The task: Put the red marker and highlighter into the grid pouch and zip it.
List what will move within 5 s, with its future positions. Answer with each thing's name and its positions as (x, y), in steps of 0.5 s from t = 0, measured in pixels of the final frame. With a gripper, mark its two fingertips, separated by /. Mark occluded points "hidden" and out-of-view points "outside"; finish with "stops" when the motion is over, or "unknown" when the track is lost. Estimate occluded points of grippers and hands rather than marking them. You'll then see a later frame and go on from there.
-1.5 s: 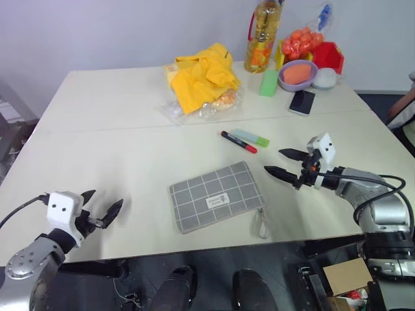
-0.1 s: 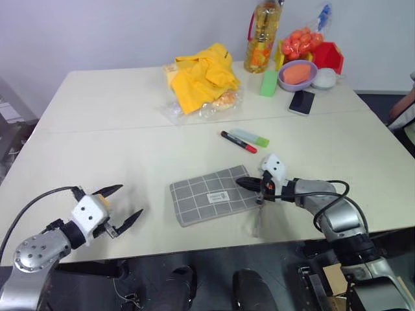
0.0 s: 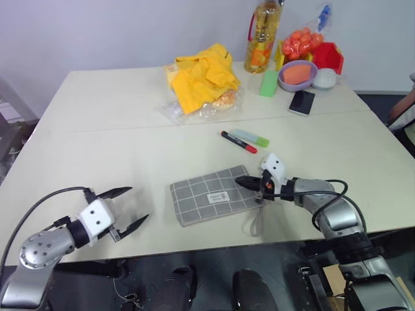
gray grid pouch: (215, 196) (213, 191) (211, 186) (186, 163) (179, 163) (182, 166) (186, 161) (188, 152) (184, 147) (180, 146) (185, 145)
left gripper: (133, 187)/(149, 214) (158, 191)/(164, 210) (184, 195)/(179, 206) (164, 180)/(167, 184) (162, 182)/(166, 186) (167, 185)/(170, 190) (169, 180)/(173, 184) (170, 169)/(174, 173) (165, 165)/(169, 168) stops
right gripper: (235, 180)/(237, 179) (237, 175)/(240, 174) (239, 171)/(243, 169) (238, 160)/(249, 151) (222, 161)/(235, 151) (216, 160)/(225, 153) (211, 163)/(216, 156) (204, 172)/(213, 153) (222, 159)/(232, 145) (238, 151)/(243, 145) (240, 151)/(244, 145)

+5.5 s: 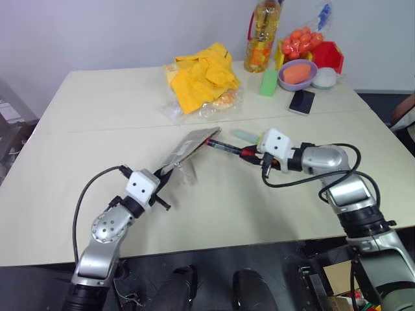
gray grid pouch: (191, 146) (202, 155) (205, 157) (205, 156) (199, 150) (193, 144) (199, 143) (202, 148) (213, 163) (221, 147) (227, 141)
red and black marker: (230, 149) (226, 154) (215, 161) hidden hidden hidden hidden hidden hidden hidden hidden
green highlighter: (250, 137) (250, 137) (250, 137) (252, 137) (253, 137) (255, 136) (244, 143) (240, 145) (229, 165) (223, 147) (227, 141)
left gripper: (169, 165)/(174, 168) (182, 174)/(185, 179) (191, 178)/(191, 184) (184, 174)/(187, 178) (177, 168)/(181, 172) (170, 162)/(175, 165) (176, 161)/(182, 165) (180, 165)/(184, 168) (194, 178)/(195, 184) (193, 163)/(199, 166) (198, 154)/(205, 156)
right gripper: (239, 155)/(242, 148) (233, 157)/(234, 150) (224, 162)/(222, 152) (236, 159)/(237, 141) (248, 152)/(251, 139) (259, 145)/(266, 136) (251, 153)/(256, 141) (248, 155)/(253, 143) (235, 168)/(231, 156) (243, 154)/(248, 129) (234, 157)/(240, 139)

